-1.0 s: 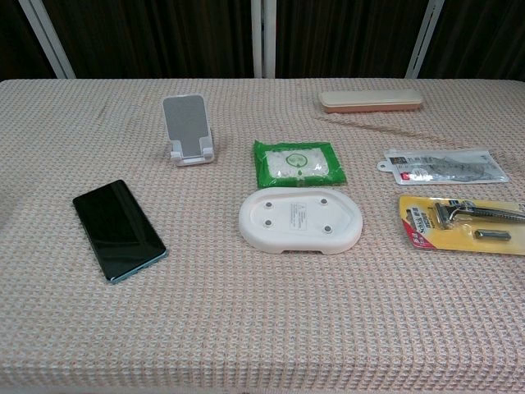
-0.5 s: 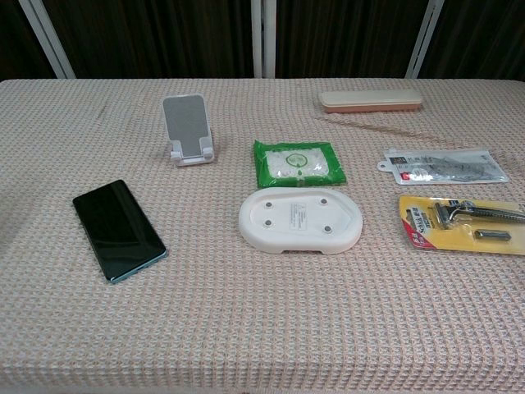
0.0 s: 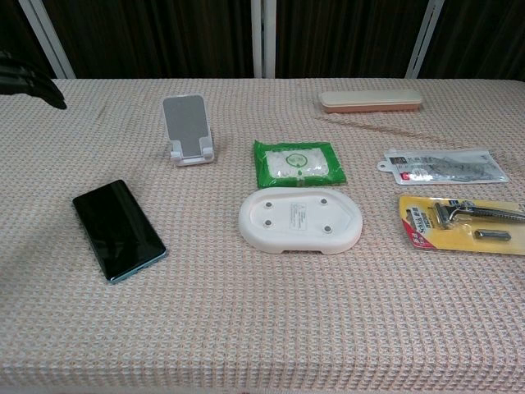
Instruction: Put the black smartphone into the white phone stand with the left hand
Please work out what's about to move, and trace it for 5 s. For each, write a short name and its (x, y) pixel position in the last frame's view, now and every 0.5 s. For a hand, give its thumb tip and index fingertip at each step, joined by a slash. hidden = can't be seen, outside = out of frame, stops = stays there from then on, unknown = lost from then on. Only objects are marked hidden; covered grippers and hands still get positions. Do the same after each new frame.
black smartphone: (118, 230) (118, 230) (118, 230) (118, 230) (118, 231) (109, 231) (115, 211) (108, 146) (120, 57) (172, 67) (180, 81)
silver and black robot hand: (0, 152)/(65, 108) (34, 207)/(125, 174) (67, 220)/(155, 191) (72, 227)/(156, 195) (75, 230)/(142, 205) (71, 227)/(131, 204) (75, 212)/(132, 182) (66, 147)/(124, 115) (77, 42)/(141, 24) (136, 44)/(197, 38) (148, 69)/(204, 70)

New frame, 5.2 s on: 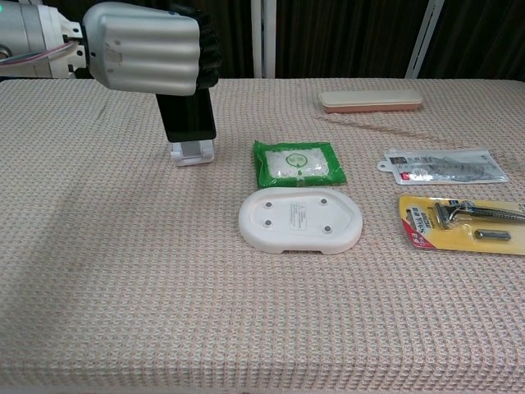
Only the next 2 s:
black smartphone: (183, 86) (186, 98) (184, 106) stops
silver and black robot hand: (153, 79)/(208, 83) (158, 92)/(212, 94) (156, 100)/(210, 101) (152, 103)/(207, 102) (148, 101)/(221, 102)

